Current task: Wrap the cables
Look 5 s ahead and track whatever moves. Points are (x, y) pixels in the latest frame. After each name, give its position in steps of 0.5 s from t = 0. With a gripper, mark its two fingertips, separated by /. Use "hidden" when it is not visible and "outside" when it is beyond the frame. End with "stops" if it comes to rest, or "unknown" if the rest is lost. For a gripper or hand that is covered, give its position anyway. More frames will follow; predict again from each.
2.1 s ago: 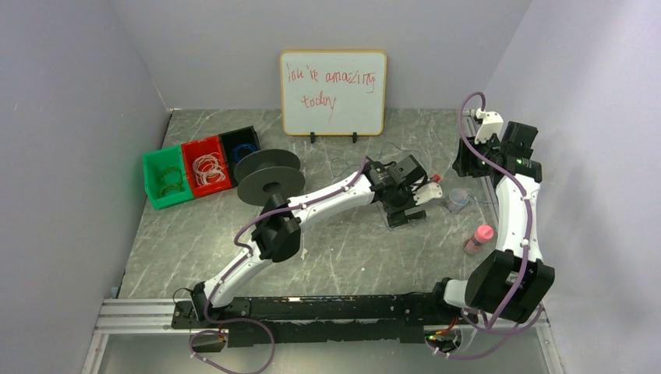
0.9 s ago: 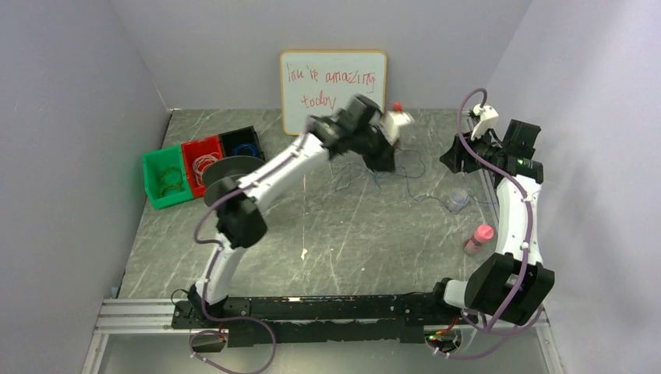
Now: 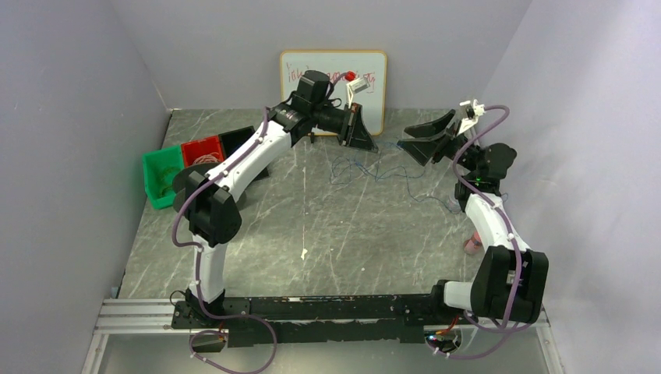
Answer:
dark grey spool: (205, 190) (187, 194) (169, 199) (157, 202) (148, 204) stops
thin blue cable: (391, 176) (391, 176) (391, 176) (391, 176) (391, 177) (390, 182) (390, 188) (389, 190) (389, 191) (390, 187) (391, 184)
robot's left gripper: (377, 150)/(377, 150) (377, 150)/(377, 150) (377, 150)/(377, 150) (373, 149)/(373, 149) (367, 144)/(372, 147) (358, 124)/(368, 139) (370, 147)/(374, 166) (374, 162)/(375, 173) (374, 173)/(374, 173) (361, 142)/(361, 142) (364, 144)/(364, 144)
robot's right gripper: (399, 141)/(405, 130) (396, 151)/(402, 140) (398, 145)/(403, 134) (402, 136)/(402, 136) (403, 148)/(403, 148) (392, 149)/(392, 149) (380, 170)/(380, 170) (378, 173)/(378, 173) (376, 177)/(376, 175) (385, 162)/(390, 152) (367, 157)/(373, 149)

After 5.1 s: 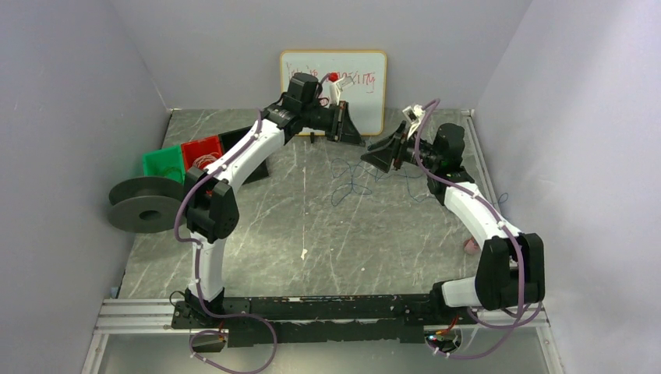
dark grey spool: (148, 204) (148, 204) (148, 204) (148, 204) (148, 204) (148, 204) (149, 204) (150, 204) (154, 202) (165, 196) (209, 173)
robot's left gripper: (365, 144)/(365, 144) (365, 143)/(365, 143) (363, 143)/(363, 143) (357, 143)/(361, 143) (281, 109)/(302, 112) (172, 149)/(205, 159) (142, 183)/(171, 201) (131, 184)/(154, 205) (132, 202)/(145, 219) (143, 217)/(143, 217) (198, 172)/(198, 172)
robot's right gripper: (362, 155)/(368, 148) (363, 153)/(366, 150) (365, 151)/(365, 151) (371, 146)/(371, 146) (378, 145)/(378, 145) (379, 147)/(379, 147) (374, 149)/(374, 149) (374, 150)/(374, 150) (372, 151)/(372, 151) (372, 151)/(372, 151) (353, 154)/(353, 154)

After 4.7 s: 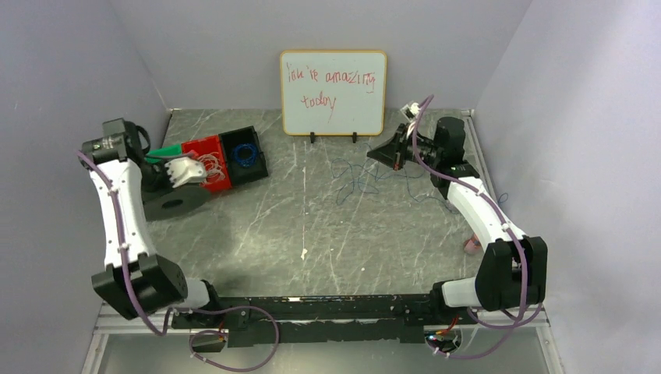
dark grey spool: (170, 193) (246, 154) (292, 151) (305, 171) (311, 176) (312, 174) (313, 174) (312, 176) (312, 182) (312, 180) (313, 176)
thin blue cable: (393, 183) (390, 184) (389, 185) (389, 187) (390, 190) (390, 193) stops
robot's left gripper: (158, 201)/(158, 201) (235, 139)/(235, 139) (279, 163)/(279, 163) (291, 182)/(291, 182) (298, 181)/(298, 181) (298, 181)/(298, 181) (299, 182)/(299, 182) (298, 183)/(298, 183) (299, 192)/(299, 192) (298, 187)/(298, 188) (300, 179)/(300, 179)
robot's right gripper: (367, 153)/(367, 153) (350, 161)/(350, 161) (350, 163)/(350, 163) (353, 165)/(353, 165) (350, 175)/(350, 175) (349, 182)/(349, 182) (347, 187)/(347, 187) (345, 193)/(345, 193) stops

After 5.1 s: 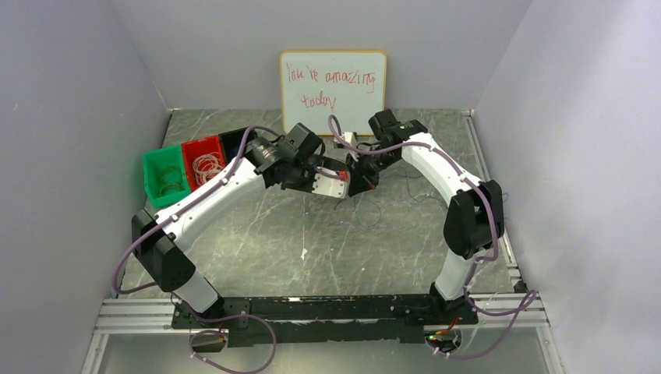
dark grey spool: (314, 175) (315, 177) (316, 181) (316, 182) (318, 183) (319, 182) (320, 184) (323, 189) (327, 196) (327, 197) (322, 192)
robot's left gripper: (299, 178)/(299, 178) (304, 178)/(304, 178) (304, 182)/(304, 182) (306, 185)/(306, 185) (309, 189)/(309, 189) (312, 189)/(312, 189) (315, 192)/(315, 192) (316, 195)/(316, 195) (314, 200)/(314, 200) (312, 201)/(312, 201) (311, 195)/(311, 195)
robot's right gripper: (349, 194)/(349, 194) (349, 194)/(349, 194) (351, 195)/(351, 195) (349, 199)/(349, 199) (349, 196)/(349, 196) (352, 200)/(352, 200) (353, 203)/(353, 203) (353, 212)/(353, 212) (348, 214)/(348, 214) (346, 219)/(345, 215) (347, 211)/(345, 199)

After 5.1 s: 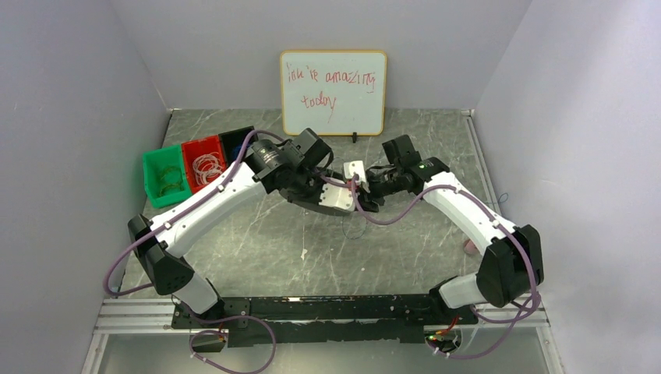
dark grey spool: (321, 191) (324, 182) (326, 175) (328, 174) (331, 172) (333, 171) (334, 167) (334, 165) (333, 165) (331, 173) (330, 179)
robot's left gripper: (311, 194)/(311, 194) (317, 183)/(317, 183) (317, 181)/(317, 182) (318, 180)/(318, 181) (319, 184)/(319, 184) (322, 178)/(322, 178) (323, 174)/(323, 174) (323, 172)/(323, 172) (322, 172)/(322, 172) (320, 183)/(319, 183) (318, 189)/(318, 189)
robot's right gripper: (349, 210)/(347, 196) (351, 216)/(351, 191) (349, 203)/(354, 178) (359, 196)/(363, 174) (371, 190)/(374, 173) (366, 202)/(372, 189) (354, 195)/(362, 182) (355, 191)/(359, 187) (360, 188)/(362, 184) (365, 190)/(367, 185) (366, 201)/(367, 192)

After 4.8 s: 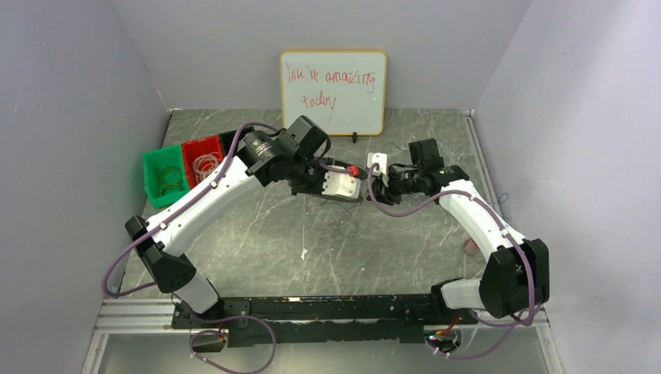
dark grey spool: (329, 179) (331, 179) (332, 179) (334, 165) (333, 161) (332, 158) (330, 157) (329, 156) (328, 158) (328, 162) (326, 165)
thin blue cable: (382, 197) (382, 197) (382, 197) (382, 189) (382, 187) (382, 186) (382, 185) (382, 184) (384, 184) (385, 183) (390, 183)
robot's left gripper: (319, 187)/(318, 187) (319, 187)/(319, 187) (319, 186)/(318, 187) (322, 174)/(322, 174) (322, 168)/(322, 168) (323, 167)/(323, 167) (322, 167)/(322, 167) (321, 166)/(321, 166) (324, 164)/(324, 165) (325, 168)/(325, 168) (324, 174)/(324, 174)
robot's right gripper: (367, 198)/(367, 192) (362, 204)/(363, 190) (360, 206)/(361, 194) (354, 196)/(360, 185) (355, 182)/(364, 175) (352, 181)/(360, 174) (350, 181)/(356, 176) (346, 179)/(352, 175) (347, 175)/(349, 174) (355, 169)/(355, 169) (364, 173)/(364, 173)

